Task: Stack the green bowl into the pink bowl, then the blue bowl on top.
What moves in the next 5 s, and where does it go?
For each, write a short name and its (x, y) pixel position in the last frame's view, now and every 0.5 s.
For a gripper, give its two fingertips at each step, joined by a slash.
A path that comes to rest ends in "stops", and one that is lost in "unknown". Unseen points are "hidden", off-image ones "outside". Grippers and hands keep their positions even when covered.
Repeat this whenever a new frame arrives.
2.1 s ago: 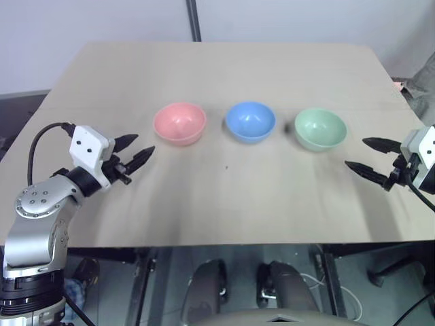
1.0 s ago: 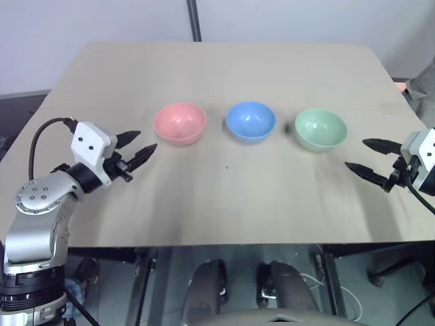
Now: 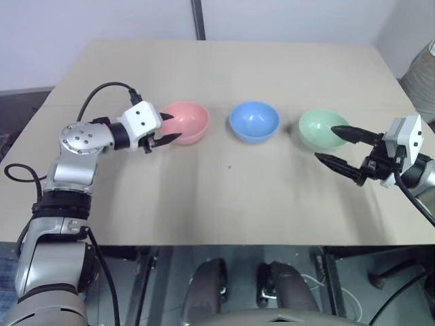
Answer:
pink bowl: (185, 122) (187, 120) (189, 117) (213, 118) (234, 155) (236, 172) (238, 166) stops
left gripper: (174, 117)/(181, 134) (183, 122)/(191, 135) (193, 129)/(201, 137) (214, 136)/(220, 144) (227, 178)/(227, 185) (232, 194)/(227, 205) (220, 173)/(216, 189) (195, 149)/(196, 168) (160, 133)/(167, 151) (141, 132)/(151, 147) (150, 130)/(159, 146)
right gripper: (331, 128)/(315, 153) (335, 132)/(318, 156) (338, 132)/(320, 156) (339, 132)/(320, 156) (340, 133)/(321, 156) (341, 132)/(322, 155) (339, 131)/(319, 154) (335, 131)/(316, 153) (332, 126)/(315, 148) (324, 125)/(309, 147) (305, 138)/(296, 157)

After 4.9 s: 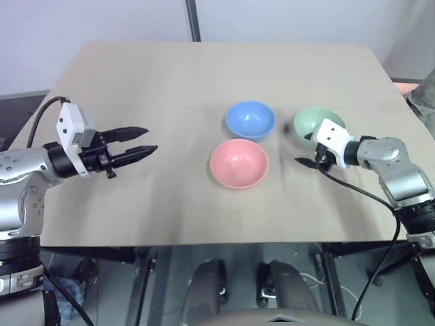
green bowl: (320, 129) (318, 128) (301, 119) (247, 131) (243, 141) (239, 158) stops
left gripper: (149, 130)/(158, 146) (154, 130)/(162, 148) (154, 130)/(162, 148) (162, 128)/(170, 145) (171, 137)/(175, 155) (173, 139)/(175, 157) (172, 137)/(175, 156) (173, 137)/(175, 155) (172, 140)/(176, 158) stops
right gripper: (304, 137)/(294, 159) (309, 139)/(303, 149) (294, 136)/(285, 143) (250, 152)/(243, 164) (245, 164)/(243, 173) (239, 155)/(245, 183) (262, 123)/(264, 154) (264, 101)/(265, 127) (247, 108)/(253, 131) (250, 116)/(255, 133) (253, 124)/(257, 135)

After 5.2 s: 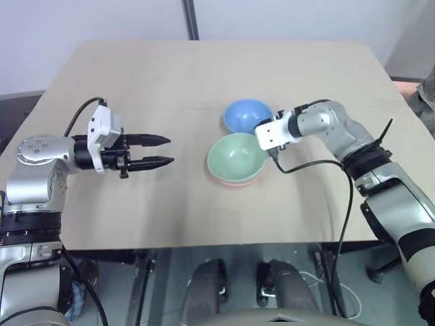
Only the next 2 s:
blue bowl: (248, 120) (247, 96) (231, 109) (229, 139) (234, 153)
left gripper: (171, 141)/(174, 159) (171, 140)/(174, 159) (175, 137)/(178, 156) (179, 135)/(182, 153) (180, 134)/(184, 152)
right gripper: (254, 128)/(258, 135) (249, 121)/(250, 127) (239, 139)/(241, 144) (234, 150)/(243, 165) (233, 145)/(247, 171)

